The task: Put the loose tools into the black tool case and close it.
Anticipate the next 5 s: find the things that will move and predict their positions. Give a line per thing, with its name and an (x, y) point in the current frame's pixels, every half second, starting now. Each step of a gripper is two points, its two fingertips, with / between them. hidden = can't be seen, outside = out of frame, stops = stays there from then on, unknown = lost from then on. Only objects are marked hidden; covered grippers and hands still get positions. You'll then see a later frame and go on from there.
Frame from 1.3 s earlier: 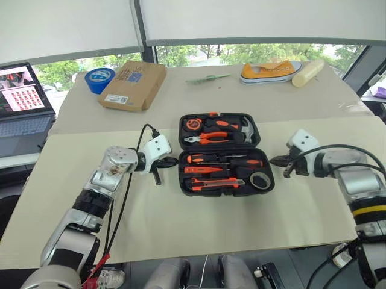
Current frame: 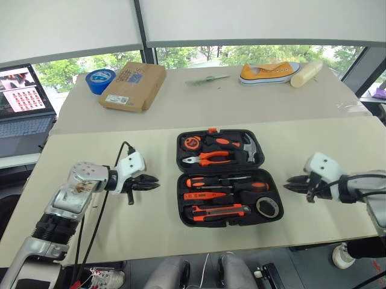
black tool case with orange latch: (227, 178) (227, 178) (227, 178) (228, 177) (227, 157) (226, 150) (219, 174) (221, 176) (222, 179) (226, 180) (226, 180)
left gripper: (159, 179)/(160, 185) (182, 155)/(187, 160) (183, 147)/(186, 150) (182, 145)/(184, 148) (181, 131)/(182, 134) (178, 128)/(179, 131) (170, 151)/(170, 155) (177, 153)/(177, 157) (184, 155)/(183, 158) (191, 164)/(191, 167) (205, 169)/(204, 171)
right gripper: (286, 181)/(283, 186) (274, 145)/(259, 152) (261, 143)/(255, 147) (260, 143)/(257, 145) (263, 127)/(260, 129) (269, 126)/(266, 129) (276, 163)/(270, 170) (264, 180)/(260, 184) (252, 196)/(250, 199) (263, 191)/(262, 193) (256, 196)/(254, 199)

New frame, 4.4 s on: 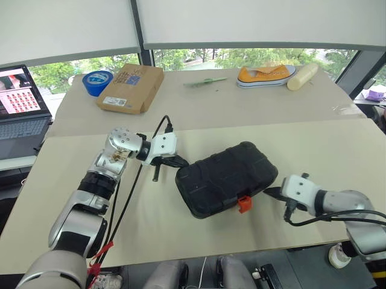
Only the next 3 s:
black tool case with orange latch: (226, 179) (226, 180) (226, 181) (224, 181) (223, 178) (220, 175) (216, 175)
left gripper: (189, 163)/(188, 166) (202, 168)/(201, 170) (215, 173)/(214, 175) (220, 175)/(218, 178) (223, 177)/(221, 180) (223, 178)/(221, 180) (191, 168)/(189, 180)
right gripper: (264, 190)/(263, 191) (257, 195)/(256, 198) (250, 199)/(249, 205) (246, 202)/(244, 206) (248, 196)/(246, 200) (248, 186)/(247, 190) (265, 177)/(263, 190)

